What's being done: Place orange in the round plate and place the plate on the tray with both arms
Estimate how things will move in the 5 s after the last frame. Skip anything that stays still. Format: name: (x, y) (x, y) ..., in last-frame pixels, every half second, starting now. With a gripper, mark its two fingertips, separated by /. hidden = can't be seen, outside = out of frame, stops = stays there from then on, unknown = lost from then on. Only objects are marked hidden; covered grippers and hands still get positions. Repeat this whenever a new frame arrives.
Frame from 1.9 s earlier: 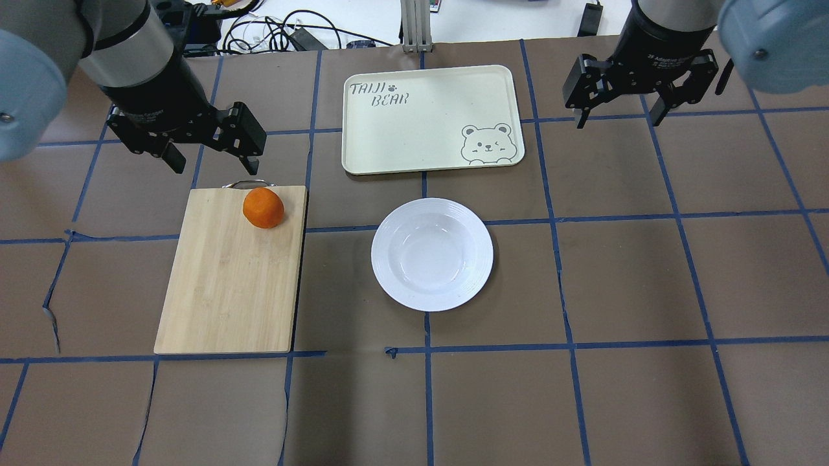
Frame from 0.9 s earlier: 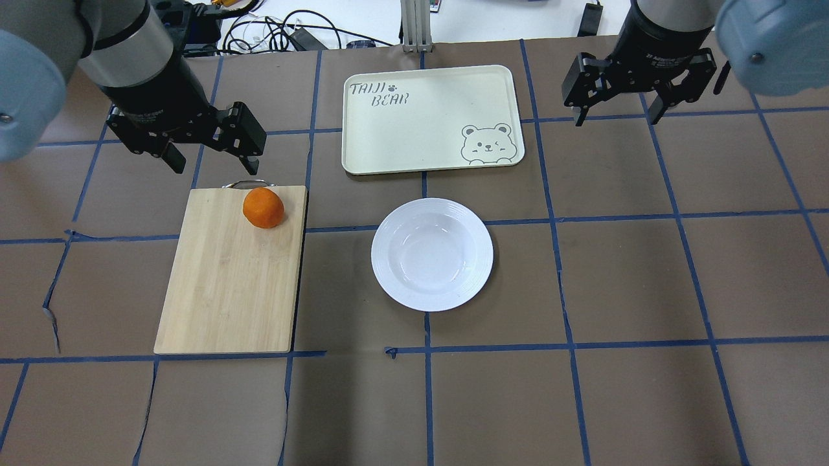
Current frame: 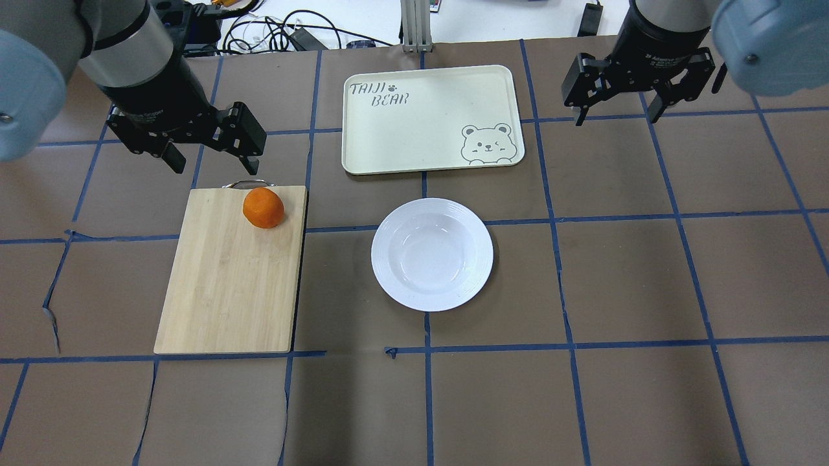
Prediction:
orange: (263, 207) (263, 207) (263, 207) (263, 207) (263, 207) (263, 207) (274, 199) (325, 201) (419, 232) (426, 243) (426, 245)
robot's left gripper: (184, 168)/(251, 169) (184, 168)/(251, 169) (187, 171)/(252, 171) (218, 179)/(273, 179) (232, 173)/(280, 176) (242, 204)/(287, 208) (246, 204)/(281, 207) (301, 202)/(339, 201) (405, 240)/(441, 231) (401, 246)/(444, 234) (348, 171)/(398, 151)
robot's right gripper: (579, 120)/(647, 118) (580, 119)/(648, 118) (579, 119)/(647, 118) (577, 120)/(645, 118) (577, 121)/(644, 119) (576, 121)/(643, 120) (575, 127)/(642, 126) (574, 126)/(641, 125) (575, 126)/(641, 125) (568, 131)/(632, 131) (537, 154)/(593, 158)

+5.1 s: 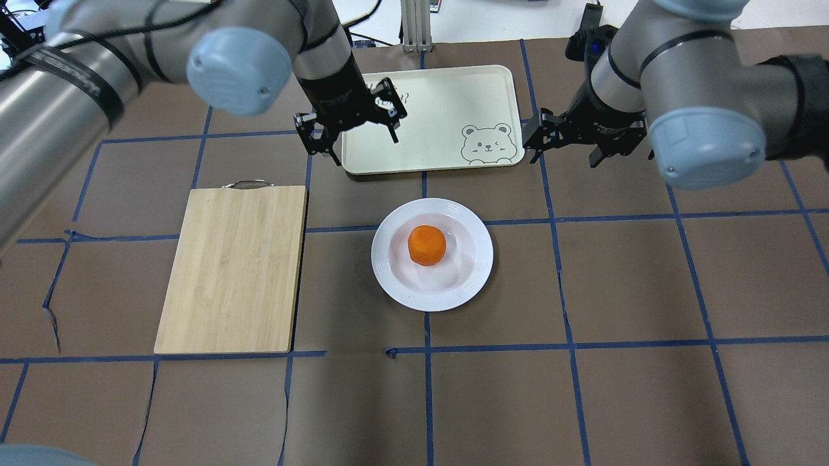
orange: (426, 245) (426, 245) (426, 245) (426, 245) (426, 244) (424, 242) (422, 230) (415, 191) (424, 123) (424, 77) (425, 88)
white round plate: (431, 254) (431, 254) (431, 254) (431, 254) (431, 254) (429, 253) (430, 241) (431, 203) (439, 134) (438, 87) (439, 95)
robot's left gripper: (342, 161)/(393, 140) (292, 100)/(355, 82) (280, 137)/(345, 123) (258, 152)/(324, 145) (204, 129)/(270, 127) (183, 129)/(251, 117) (177, 135)/(247, 120) (180, 140)/(250, 128) stops
robot's right gripper: (533, 159)/(588, 164) (492, 216)/(536, 228) (462, 238)/(502, 254) (459, 248)/(497, 264) (458, 256)/(482, 266) (463, 261)/(473, 264) (467, 244)/(471, 246) (467, 208)/(471, 209) (476, 135)/(478, 137) (470, 95)/(472, 97) (469, 101)/(474, 104)

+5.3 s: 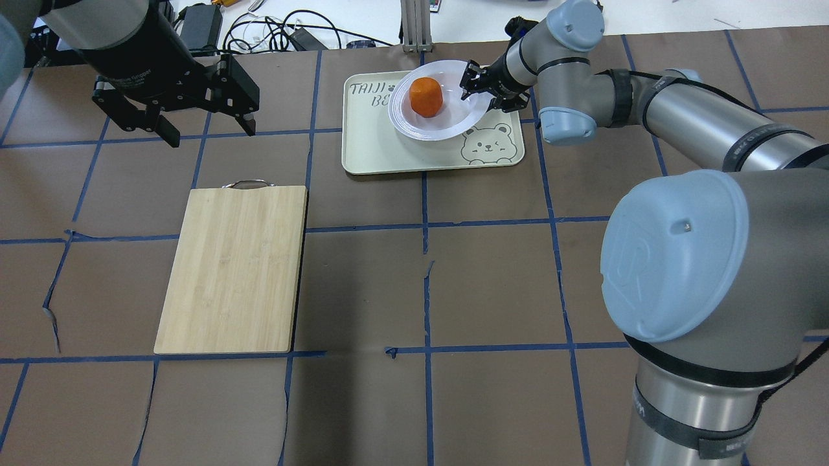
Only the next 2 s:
robot's right gripper: (468, 96)/(484, 105) (505, 74)/(547, 83) (563, 43)/(623, 43) (588, 79)/(660, 71) (581, 97)/(652, 93)

